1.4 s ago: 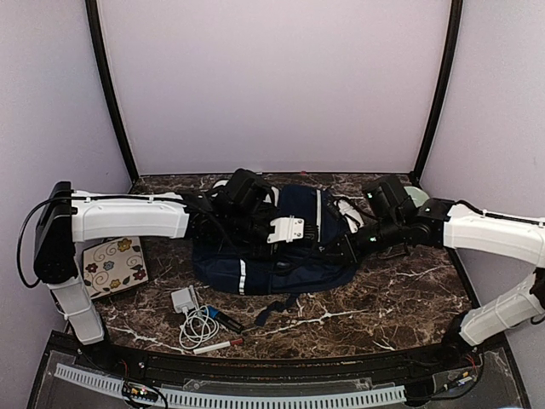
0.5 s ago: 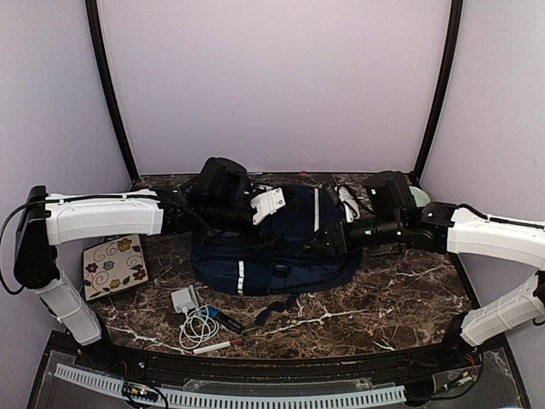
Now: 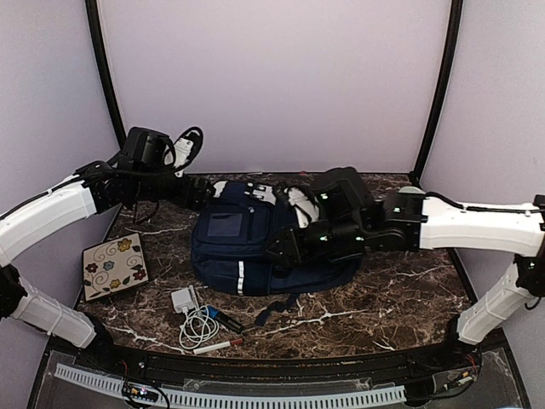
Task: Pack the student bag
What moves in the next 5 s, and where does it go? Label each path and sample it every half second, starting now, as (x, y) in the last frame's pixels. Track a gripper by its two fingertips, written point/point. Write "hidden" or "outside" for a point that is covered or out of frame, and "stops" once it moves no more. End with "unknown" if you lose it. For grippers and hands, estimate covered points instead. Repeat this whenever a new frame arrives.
black marker with blue cap: (225, 319) (225, 314) (224, 310) (224, 306) (282, 264) (341, 220) (317, 207) (293, 196) (290, 195) (286, 200) (287, 202)
left gripper: (207, 204)/(213, 189) (199, 210)/(206, 194) (191, 216)/(198, 199) (182, 221)/(191, 204) (194, 227)/(203, 212) (207, 232)/(216, 220) (244, 231)/(254, 219) (278, 229)/(287, 216) (279, 219)/(285, 205) (281, 187)/(284, 178) (280, 192)/(282, 186)
right gripper: (266, 250)/(277, 266) (251, 269)/(262, 283) (236, 289)/(247, 300) (222, 309)/(232, 316) (279, 265)/(286, 272) (339, 220)/(342, 226) (317, 205)/(320, 212) (294, 194)/(297, 201) (291, 194)/(293, 201) (287, 197)/(290, 204) (285, 199)/(288, 206)

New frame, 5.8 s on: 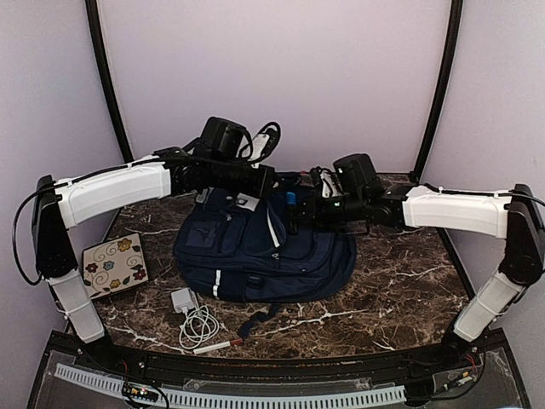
navy blue backpack: (265, 242) (261, 238) (255, 234) (247, 231) (239, 230) (233, 233) (233, 233) (233, 234) (231, 236) (228, 236) (226, 235)
black marker with blue cap: (291, 211) hidden (245, 190) (237, 192) (223, 195) (219, 199) stops
white marker with red cap: (218, 346) (218, 346) (218, 346) (218, 346) (218, 346) (218, 346) hidden hidden (241, 203) (236, 207) (220, 207)
left gripper: (276, 187)/(278, 182) (273, 170)/(275, 164) (253, 164)/(255, 159) (233, 164)/(234, 159) (216, 169)/(218, 164) (212, 171)/(214, 166) stops
right gripper: (290, 211)/(292, 218) (269, 182)/(272, 189) (280, 175)/(285, 182) (261, 237)/(272, 244) (213, 351)/(230, 357) (215, 350)/(230, 355) (225, 350)/(234, 352) (245, 307)/(251, 311) (241, 208)/(244, 213) (234, 209)/(236, 214) (194, 256)/(203, 265)

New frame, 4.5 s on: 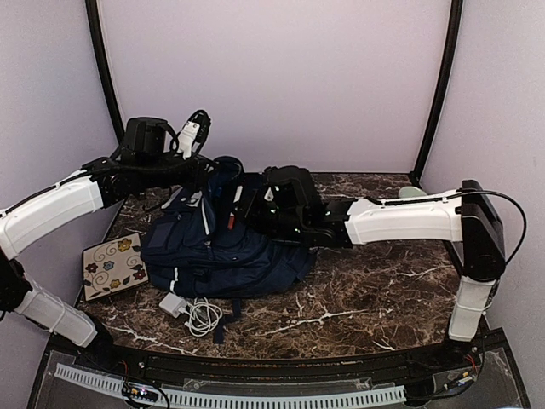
white marker with red cap: (235, 207) (219, 207) (213, 207) stops
white charger with cable: (191, 313) (191, 313) (191, 313) (191, 313) (191, 313) (197, 316) (206, 320) (211, 323) stops
slim white pen: (193, 309) (193, 309) hidden hidden hidden hidden (226, 318) (255, 320) (243, 254) (226, 201) (220, 202)
right gripper: (233, 209)/(236, 214) (194, 257)/(203, 266) (186, 311)/(202, 323) (189, 326)/(206, 336) (188, 321)/(202, 328) (206, 319)/(215, 324) (239, 325)/(245, 330) (271, 325)/(275, 331) (259, 269)/(262, 274) (226, 211)/(231, 216) (200, 241)/(213, 249)

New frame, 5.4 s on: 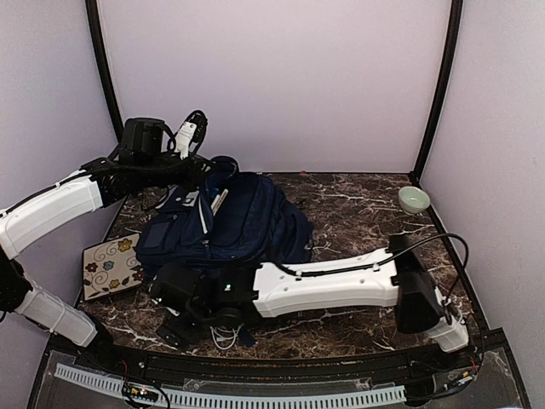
white charger with cable: (211, 323) (211, 323) (210, 324) (213, 290) (218, 229) (228, 165) (229, 126) (232, 79) (229, 170) (229, 191) (227, 201)
right gripper: (162, 332)/(182, 349) (180, 330)/(200, 344) (179, 327)/(197, 340) (185, 280)/(204, 279) (199, 203)/(221, 178) (210, 133)/(235, 125) (213, 87)/(238, 89) (221, 44)/(245, 50) (218, 154)/(240, 157) (224, 176)/(240, 178) (225, 185)/(238, 192)

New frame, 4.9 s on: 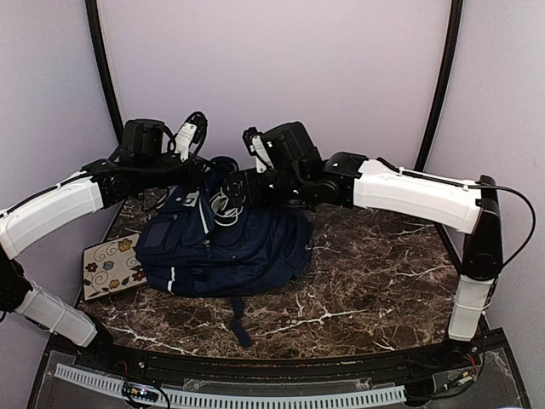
navy blue backpack: (225, 235) (225, 235) (225, 235) (224, 236) (229, 238) (243, 239) (244, 239) (244, 239) (245, 239) (248, 239) (250, 240)
left gripper: (209, 172)/(210, 167) (209, 172)/(210, 167) (209, 172)/(210, 167) (209, 173)/(211, 168) (226, 187)/(232, 181) (260, 226)/(276, 217) (255, 267)/(262, 254) (266, 262)/(268, 255) (268, 258)/(270, 253) (265, 258)/(267, 253) (260, 257)/(261, 252)
right gripper: (224, 186)/(238, 192) (230, 181)/(239, 190) (212, 178)/(222, 188) (247, 187)/(254, 194) (271, 201)/(275, 210) (303, 183)/(309, 190) (305, 206)/(311, 212) (274, 251)/(277, 256) (279, 244)/(282, 250) (296, 236)/(299, 242) (309, 231)/(312, 236)

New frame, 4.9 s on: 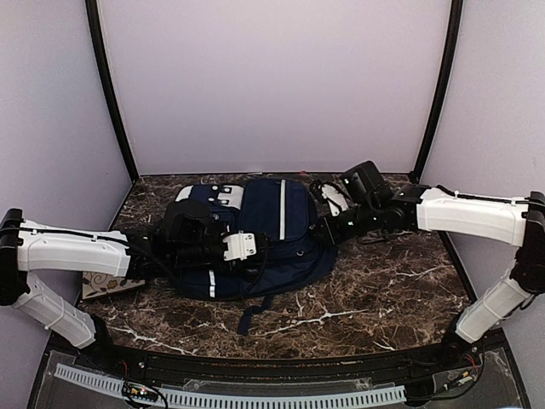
navy blue backpack: (250, 239) (248, 240) (246, 241) (243, 242) (241, 243) (239, 243) (239, 243) (239, 243) (240, 244) stops
left gripper: (262, 257)/(264, 252) (236, 253)/(238, 247) (210, 248)/(212, 242) (196, 248)/(197, 242) (238, 276)/(240, 270) (262, 289)/(265, 283) (267, 281)/(268, 275) (271, 276)/(273, 271) (248, 265)/(250, 258) (207, 245)/(209, 236) (168, 230)/(170, 217)
right gripper: (311, 229)/(314, 234) (293, 245)/(297, 251) (275, 262)/(279, 267) (261, 275)/(265, 280) (263, 271)/(267, 276) (267, 267)/(270, 272) (272, 265)/(275, 270) (287, 255)/(290, 261) (299, 246)/(303, 252) (302, 245)/(306, 251) (304, 244)/(308, 250)

